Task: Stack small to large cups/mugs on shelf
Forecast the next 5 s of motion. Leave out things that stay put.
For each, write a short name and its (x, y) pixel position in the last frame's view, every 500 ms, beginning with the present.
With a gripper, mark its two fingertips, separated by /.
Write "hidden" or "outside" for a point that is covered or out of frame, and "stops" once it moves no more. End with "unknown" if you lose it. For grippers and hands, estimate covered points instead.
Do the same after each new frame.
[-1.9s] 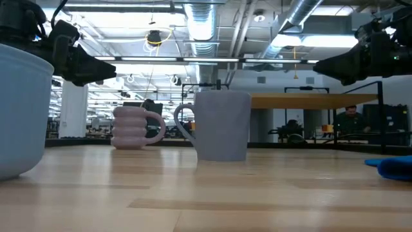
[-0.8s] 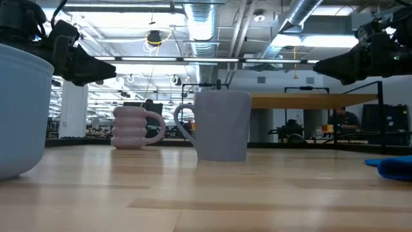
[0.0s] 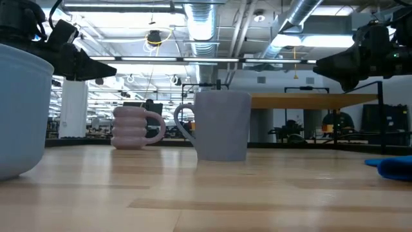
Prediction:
robot's right gripper: (316, 63)/(313, 70) (316, 63)/(313, 70) (316, 60)/(313, 67) (319, 40)/(315, 47) (324, 24)/(319, 32) outside outside outside outside stops

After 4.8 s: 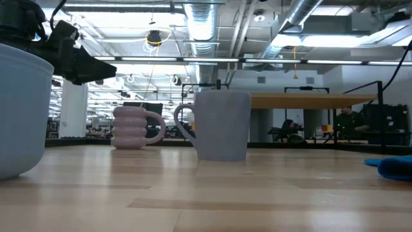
light blue mug: (12, 111) (12, 111) (12, 111) (12, 111) (12, 111) (12, 111) (12, 111) (12, 111) (12, 111) (39, 114) (74, 118)
robot's left gripper: (115, 75)/(116, 72) (115, 64)/(107, 60) (92, 46)/(69, 30) (93, 48)/(66, 33) (87, 45)/(52, 22) (57, 87)/(8, 66) (59, 93)/(9, 73) (48, 95)/(12, 68) (53, 97)/(16, 74) (44, 124)/(3, 113) (58, 139)/(56, 139)

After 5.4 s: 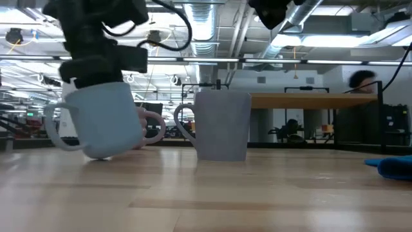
light blue mug: (101, 121) (153, 45) (194, 25) (228, 40) (261, 56) (264, 77) (260, 100) (262, 118) (263, 121) stops
robot's left gripper: (118, 133)/(118, 133) (165, 61)/(165, 61) (192, 38)/(192, 38) (232, 56)/(232, 56) (272, 80)/(272, 80) (275, 119)/(275, 119) (275, 120)/(274, 120) (273, 120)/(273, 120) (282, 112)/(282, 110) (280, 91)/(279, 86) outside
robot's right gripper: outside/(251, 3) (270, 6)/(261, 17) outside (330, 9)/(318, 19) (332, 10)/(320, 20) (332, 12)/(321, 22) stops

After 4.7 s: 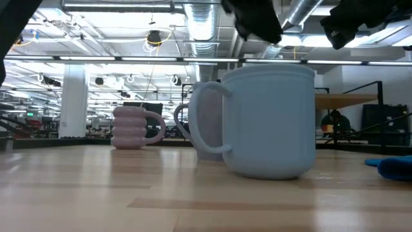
robot's left gripper: (279, 41)/(278, 34) outside outside (140, 13)/(135, 7) (139, 19)/(133, 13) (136, 30)/(131, 25) (133, 39)/(127, 34) (132, 42)/(125, 38) (129, 48)/(123, 44) (129, 49)/(123, 45) (126, 56)/(119, 53)
robot's right gripper: (332, 12)/(321, 23) (334, 14)/(323, 25) (343, 3)/(329, 16) outside/(311, 10) outside (300, 11)/(300, 14) outside/(280, 8) (265, 4)/(272, 29) outside/(264, 24) (287, 18)/(297, 41) (280, 13)/(287, 36)

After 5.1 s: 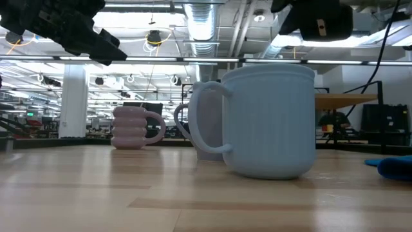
light blue mug: (263, 121) (263, 121) (263, 121) (266, 120) (276, 115) (291, 106) (317, 74) (307, 26) (308, 14) (319, 20) (331, 37)
robot's left gripper: (126, 56)/(119, 53) (124, 59)/(118, 56) (123, 62)/(116, 59) (122, 63)/(116, 60) (122, 64)/(115, 61) (123, 64)/(116, 61) (125, 66)/(120, 63) (124, 68)/(119, 66) (125, 67)/(120, 64) (127, 64)/(122, 61) (132, 60)/(129, 57)
robot's right gripper: (278, 10)/(285, 33) (262, 19)/(270, 40) (285, 66)/(293, 79) (292, 87)/(300, 98) (291, 105)/(298, 113) (301, 114)/(301, 115) (320, 63)/(320, 63) (306, 22)/(306, 22) (310, 8)/(310, 9) (326, 13)/(326, 13) (336, 30)/(336, 30)

